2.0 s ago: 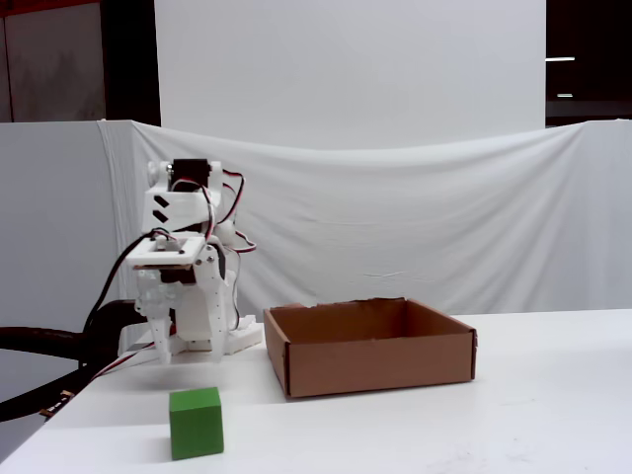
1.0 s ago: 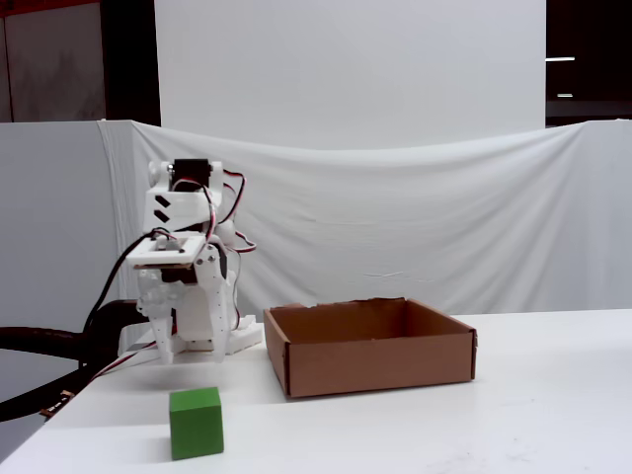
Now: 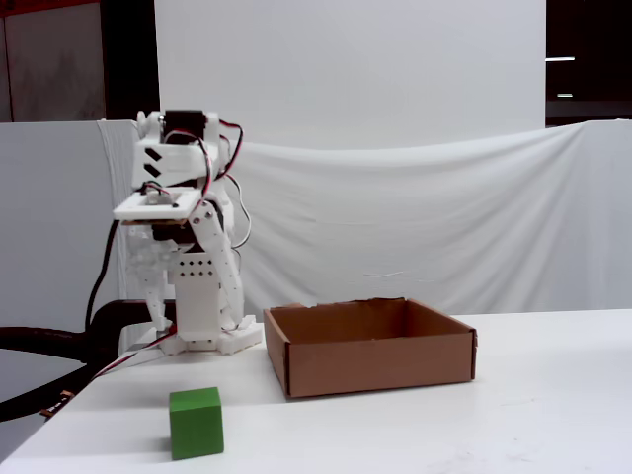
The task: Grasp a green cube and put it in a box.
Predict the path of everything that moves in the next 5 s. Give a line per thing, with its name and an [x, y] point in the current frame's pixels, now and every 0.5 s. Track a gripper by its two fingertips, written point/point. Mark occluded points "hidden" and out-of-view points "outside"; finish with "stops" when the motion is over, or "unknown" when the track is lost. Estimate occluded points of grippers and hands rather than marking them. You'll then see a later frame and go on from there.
green cube: [196, 424] [196, 424] [196, 424] [196, 424] [196, 424] [196, 424] [195, 422] [212, 365] [280, 276] [314, 293] [332, 331]
white robot gripper: [162, 330]/[238, 323] [146, 334]/[248, 323] [150, 389]/[263, 375] [156, 417]/[266, 400] [156, 423]/[244, 417] [158, 430]/[230, 425] [162, 429]/[226, 425] [182, 370]/[243, 367] [255, 282]/[308, 274] [294, 299]/[334, 288] [313, 336]/[349, 323]

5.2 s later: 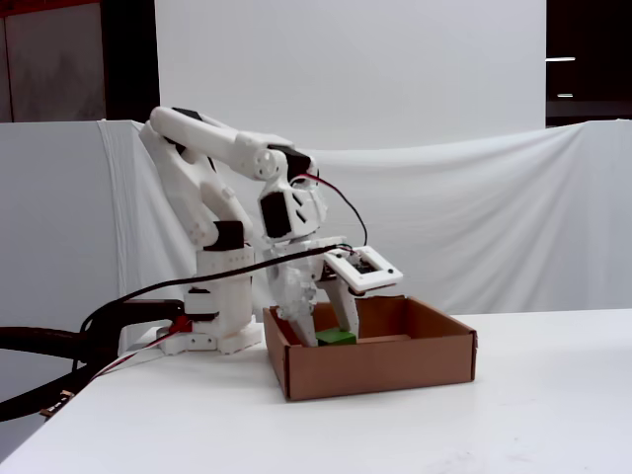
white robot gripper: [315, 355]/[353, 343] [311, 354]/[362, 342] [253, 312]/[308, 305] [200, 291]/[256, 287] [169, 348]/[210, 347] [167, 369]/[203, 368] [163, 363]/[205, 362] [163, 363]/[215, 362] stops

